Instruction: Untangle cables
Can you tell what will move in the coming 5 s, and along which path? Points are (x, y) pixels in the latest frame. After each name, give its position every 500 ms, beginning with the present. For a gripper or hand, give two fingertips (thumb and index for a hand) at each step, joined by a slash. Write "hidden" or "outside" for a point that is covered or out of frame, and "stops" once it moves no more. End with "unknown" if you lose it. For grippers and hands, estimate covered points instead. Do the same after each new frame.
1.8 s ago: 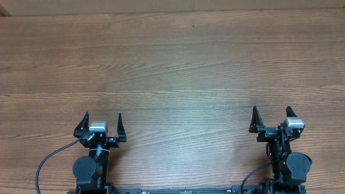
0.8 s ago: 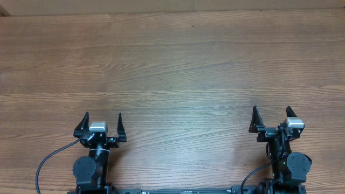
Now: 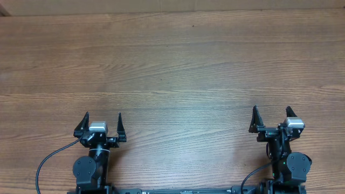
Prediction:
coiled black cable bundle: hidden hidden hidden hidden hidden hidden (169, 172) (197, 124) stops
human hand: outside outside outside outside outside outside (157, 178)/(159, 168) (168, 167)/(169, 156) outside outside outside

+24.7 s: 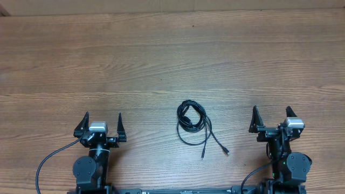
coiled black cable bundle: (197, 123) (197, 123) (197, 123) (197, 123) (197, 123) (197, 123) (197, 123) (197, 123) (197, 123) (196, 122) (188, 118)
robot's left gripper: (90, 113)/(120, 114) (90, 113)/(120, 114) (90, 113)/(120, 114) (84, 110)/(115, 110) (89, 109)/(120, 111) (93, 96)/(126, 104) (138, 79)/(163, 92) (172, 90)/(185, 95) (173, 104)/(187, 104) (179, 99)/(188, 106) (169, 95)/(169, 95)

